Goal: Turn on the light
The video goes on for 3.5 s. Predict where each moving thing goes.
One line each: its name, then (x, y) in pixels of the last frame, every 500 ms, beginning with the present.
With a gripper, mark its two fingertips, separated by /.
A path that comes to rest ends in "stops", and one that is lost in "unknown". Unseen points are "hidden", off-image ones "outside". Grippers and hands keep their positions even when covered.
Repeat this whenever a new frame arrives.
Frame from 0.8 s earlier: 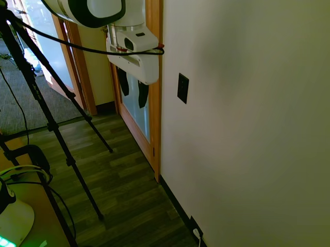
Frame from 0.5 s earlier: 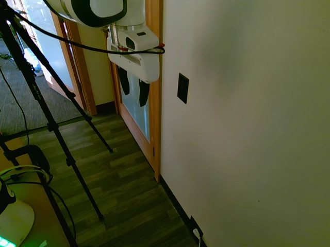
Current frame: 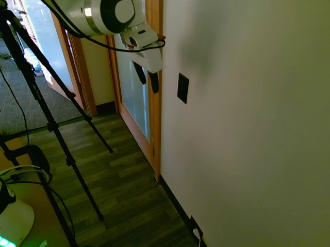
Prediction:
robot gripper: (144, 84)/(156, 93) (161, 88)/(171, 97) (173, 90)/(181, 100) (174, 90)/(182, 99) (177, 93)/(181, 97) (179, 92)/(181, 93) (180, 84)/(182, 85) (181, 78)/(183, 79)

